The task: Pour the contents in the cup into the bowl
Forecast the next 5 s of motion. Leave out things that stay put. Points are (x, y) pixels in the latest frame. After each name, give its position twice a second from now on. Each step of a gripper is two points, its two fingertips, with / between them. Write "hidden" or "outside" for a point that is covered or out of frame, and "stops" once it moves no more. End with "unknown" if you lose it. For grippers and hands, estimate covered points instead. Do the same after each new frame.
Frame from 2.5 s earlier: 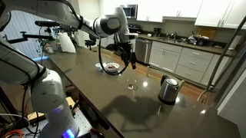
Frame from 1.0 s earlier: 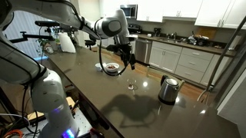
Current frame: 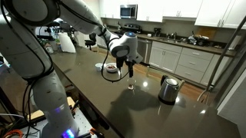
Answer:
clear glass cup: (131, 84) (131, 84) (131, 84) (131, 84) (131, 84) (131, 84) (131, 82) (131, 80) (130, 76) (128, 69) (125, 62)
gripper: (131, 77)/(129, 69) (129, 81)/(127, 74) (130, 81)/(127, 75) (133, 83)/(130, 77) (136, 86)/(134, 80) (135, 88)/(133, 82) (134, 87)/(133, 84) (133, 83)/(133, 83) (131, 76)/(131, 75) (130, 67)/(130, 67) (127, 63)/(127, 63)

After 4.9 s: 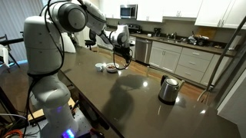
clear glass cup: (126, 63) (124, 60) (123, 58) (121, 58) (119, 58) (118, 58) (117, 59) (115, 59) (114, 59) (113, 59) (111, 55)
gripper: (128, 63)/(128, 63) (125, 62)/(124, 61) (122, 59)/(122, 59) (119, 57)/(118, 57) (118, 57)/(118, 57) (116, 55)/(116, 56) (114, 57)/(114, 57) (116, 57)/(116, 58) (115, 58)/(115, 58) (114, 58)/(114, 58) (110, 54)/(110, 54)

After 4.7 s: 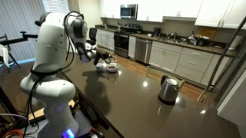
clear glass cup: (111, 59) (111, 54) (112, 53) (112, 50) (112, 49) (113, 51) (116, 52) (117, 51) (116, 49) stops
gripper: (112, 57)/(112, 57) (111, 52)/(111, 52) (111, 51)/(111, 51) (111, 48)/(111, 49) (111, 47)/(111, 47) (111, 48)/(111, 49) (115, 51)/(115, 51) (115, 50)/(115, 50) (114, 47)/(114, 47) (113, 45)/(113, 45) (113, 47)/(113, 48)

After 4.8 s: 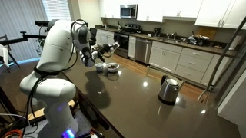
clear glass cup: (115, 47) (115, 53) (116, 49) (116, 51) (117, 55) (120, 60) (123, 62) (126, 67) (127, 74) (126, 79) (124, 80)
gripper: (113, 45)/(113, 45) (114, 52)/(114, 52) (115, 48)/(115, 48) (114, 46)/(114, 46) (116, 54)/(116, 54) (121, 59)/(121, 59) (126, 61)/(125, 61) (127, 65)/(127, 65) (129, 75)/(129, 75) (128, 80)/(128, 79) (127, 80)/(127, 80)

